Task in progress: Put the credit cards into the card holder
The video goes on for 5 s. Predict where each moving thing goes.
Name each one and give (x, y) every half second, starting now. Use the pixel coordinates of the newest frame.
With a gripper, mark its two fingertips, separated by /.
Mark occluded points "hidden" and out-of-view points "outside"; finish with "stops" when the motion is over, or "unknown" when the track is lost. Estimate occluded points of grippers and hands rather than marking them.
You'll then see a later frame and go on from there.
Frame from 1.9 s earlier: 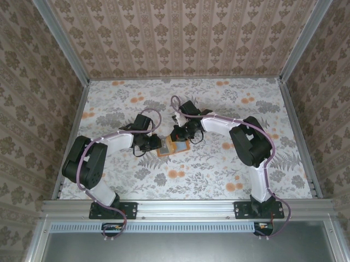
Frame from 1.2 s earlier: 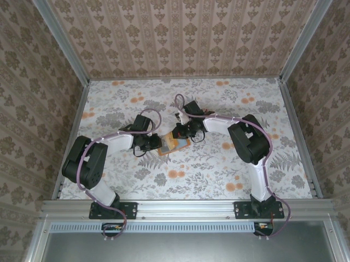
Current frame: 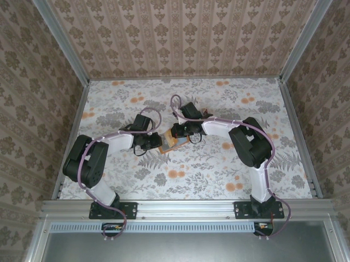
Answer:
yellow credit card: (171, 138) (170, 138) (170, 137) (171, 136) (171, 135) (169, 135) (169, 137) (171, 144) (173, 145) (175, 141) (177, 139)
robot's right gripper: (172, 134)/(172, 134) (171, 134)/(171, 134) (171, 133)/(171, 133) (172, 131)/(173, 131) (171, 131)/(171, 131) (170, 130)/(170, 130) (169, 132)/(169, 132) (172, 143)/(172, 143) (175, 141)/(175, 141) (178, 139)/(178, 139) (180, 136)/(180, 136)

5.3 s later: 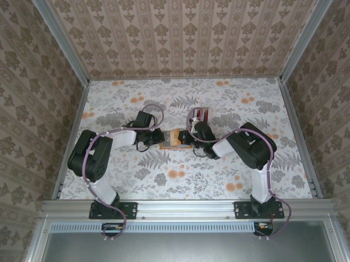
orange card holder: (176, 140) (176, 140) (176, 140) (177, 140) (175, 140) (175, 140) (175, 142) (175, 144) (173, 147) (172, 149) (169, 147)
yellow credit card: (176, 138) (175, 138) (173, 138) (170, 139) (170, 140) (170, 142) (171, 143) (170, 146) (168, 148) (166, 149) (164, 148)
robot's left gripper: (161, 140)/(163, 140) (162, 140)/(163, 140) (161, 140)/(163, 140) (162, 141)/(163, 140) (160, 133)/(164, 132) (164, 134)/(167, 134) (162, 138)/(166, 137) (162, 138)/(166, 138) (162, 138)/(165, 137) (158, 141)/(162, 140) (155, 142)/(159, 141)
robot's right gripper: (179, 134)/(179, 134) (178, 135)/(178, 135) (172, 136)/(172, 136) (178, 133)/(184, 133) (179, 140)/(183, 140) (185, 144)/(188, 144) (186, 140)/(190, 140) (179, 143)/(179, 143) (173, 148)/(173, 148) (173, 149)/(174, 149) (175, 163)/(175, 163)

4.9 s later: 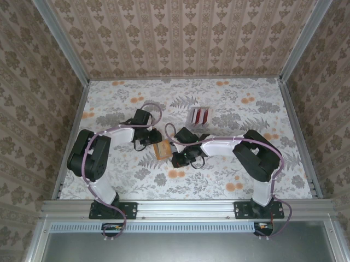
orange card holder: (170, 148) (166, 141) (171, 140) (178, 140) stops
yellow credit card: (164, 149) (164, 146) (176, 144) (181, 146) stops
robot's left gripper: (156, 141)/(160, 140) (152, 146)/(156, 145) (165, 152)/(169, 151) (173, 152)/(179, 151) (164, 137)/(173, 136) (174, 122)/(182, 121) (175, 124)/(183, 123) (176, 126)/(184, 125) stops
robot's right gripper: (174, 165)/(174, 165) (177, 145)/(178, 145) (176, 132)/(176, 132) (176, 129)/(177, 129) (202, 111)/(208, 113) (207, 113)/(213, 117) (199, 110)/(206, 113) (197, 112)/(204, 114) (198, 111)/(205, 112) (200, 111)/(204, 112) (204, 111)/(204, 111)

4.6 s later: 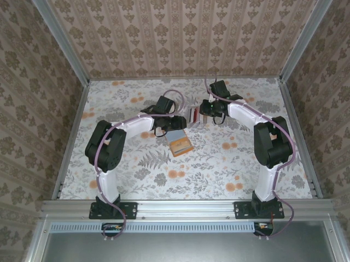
orange card holder: (178, 140) (178, 140) (178, 140) (178, 140) (183, 144) (191, 150) (190, 151) (191, 151) (192, 152) stops
yellow credit card: (181, 146) (181, 146) (181, 146) (181, 146) (187, 149) (197, 152) (197, 152) (198, 152) (199, 152) stops
yellow credit card: (205, 115) (206, 114) (206, 114) (201, 126) (196, 144) (198, 147) (197, 149) (195, 150) (192, 151) (190, 152) (188, 153)
robot's left gripper: (176, 127)/(184, 126) (176, 127)/(184, 126) (171, 126)/(179, 124) (159, 126)/(167, 124) (165, 139)/(171, 138) (171, 157)/(177, 156) (167, 146)/(173, 146) (172, 149)/(177, 149) (175, 150)/(178, 150) (178, 150)/(179, 150) (177, 152)/(178, 152)
robot's right gripper: (201, 111)/(204, 112) (205, 110)/(205, 110) (210, 108)/(210, 108) (203, 126)/(203, 126) (200, 139)/(200, 139) (202, 145)/(202, 145) (200, 147)/(200, 147) (198, 148)/(198, 148) (197, 147)/(197, 147) (193, 152)/(193, 152) (193, 149)/(197, 149)

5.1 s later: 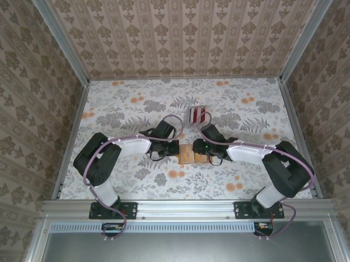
orange card holder: (194, 153) (195, 152) (192, 147) (191, 144) (189, 146) (190, 150) (187, 151) (187, 151) (188, 150) (190, 149) (189, 146)
yellow credit card: (201, 153) (201, 153) (197, 149) (194, 146) hidden hidden hidden hidden hidden hidden hidden
yellow credit card: (187, 153) (187, 150) (188, 144) hidden hidden hidden hidden hidden hidden hidden hidden
robot's left gripper: (177, 152)/(177, 152) (178, 147)/(178, 147) (181, 138)/(181, 138) (180, 137)/(180, 137) (186, 137)/(186, 137) (191, 142)/(191, 142) (189, 145)/(199, 145) (171, 144)/(186, 146) (173, 151)/(187, 153) (180, 148)/(192, 148) (180, 145)/(189, 144)
robot's right gripper: (195, 147)/(201, 148) (194, 150)/(200, 150) (189, 149)/(194, 149) (202, 140)/(208, 142) (204, 147)/(206, 148) (200, 148)/(203, 148) (207, 148)/(210, 150) (206, 149)/(209, 150) (203, 146)/(207, 147) (198, 146)/(201, 147) (195, 146)/(198, 147)

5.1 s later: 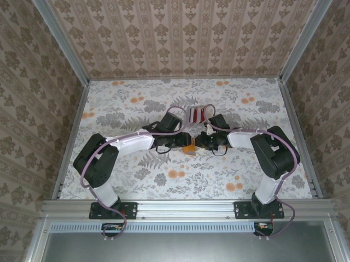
orange card holder: (189, 146) (185, 141) (183, 140) (188, 142) (192, 144) (194, 146) (188, 147) (184, 148) stops
robot's left gripper: (181, 143)/(189, 142) (186, 138)/(189, 138) (184, 138)/(187, 138) (190, 141)/(193, 140) (182, 137)/(187, 136) (190, 155)/(195, 155) (173, 150)/(179, 149) (172, 139)/(177, 138) (174, 145)/(180, 144) stops
robot's right gripper: (194, 145)/(197, 146) (188, 145)/(190, 146) (191, 150)/(196, 152) (193, 148)/(198, 151) (202, 142)/(206, 144) (202, 138)/(206, 139) (196, 154)/(200, 155) (187, 153)/(191, 154) (194, 140)/(199, 141) (185, 142)/(190, 142) (190, 143)/(194, 142)

